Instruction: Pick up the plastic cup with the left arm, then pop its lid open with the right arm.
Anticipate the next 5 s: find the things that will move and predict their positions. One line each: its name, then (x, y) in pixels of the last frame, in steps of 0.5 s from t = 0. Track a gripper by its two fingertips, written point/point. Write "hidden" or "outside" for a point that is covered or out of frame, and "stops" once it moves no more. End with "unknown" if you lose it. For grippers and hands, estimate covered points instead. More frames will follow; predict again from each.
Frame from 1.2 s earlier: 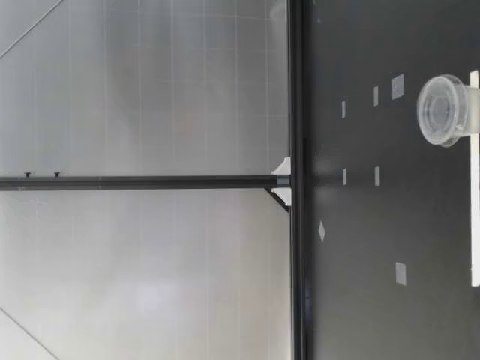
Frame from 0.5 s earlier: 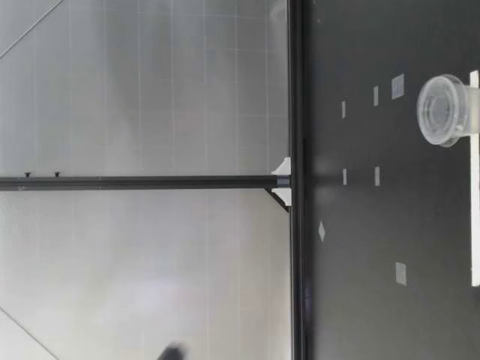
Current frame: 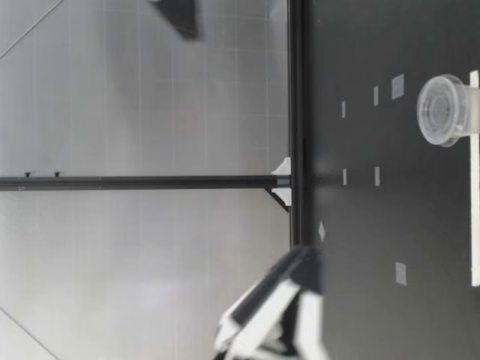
clear plastic cup: (452, 110) (452, 110) (452, 110) (452, 110) (455, 108) (458, 104) (367, 111) (188, 173) (153, 183) (153, 186) (152, 187)
clear plastic lid: (439, 110) (439, 110) (439, 110) (439, 110) (445, 101) (453, 86) (361, 92) (172, 165) (136, 178) hidden hidden
robot's left gripper: (293, 262)/(313, 268) (377, 208)/(418, 215) (409, 166)/(462, 165) (428, 143)/outside (423, 135)/outside (434, 130)/outside (405, 130)/(426, 128) (170, 215)/(176, 216) (173, 207)/(179, 207) (175, 207)/(180, 207) (178, 206)/(173, 206)
robot's right gripper: (183, 29)/(183, 29) (319, 57)/(319, 57) (377, 71)/(377, 71) (403, 76)/(403, 76) (430, 75)/(430, 75) (435, 67)/(435, 67) (373, 46)/(373, 46) (121, 13)/(222, 28) (85, 108)/(201, 140) outside/(9, 72) outside/(74, 31)

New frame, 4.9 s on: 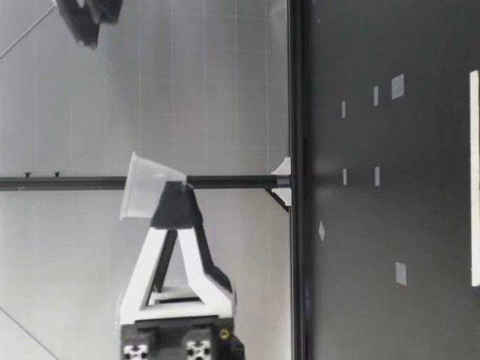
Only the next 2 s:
robot's right gripper: (95, 1)/(72, 41) outside/(85, 21) outside/(88, 22) outside/(89, 22) unknown

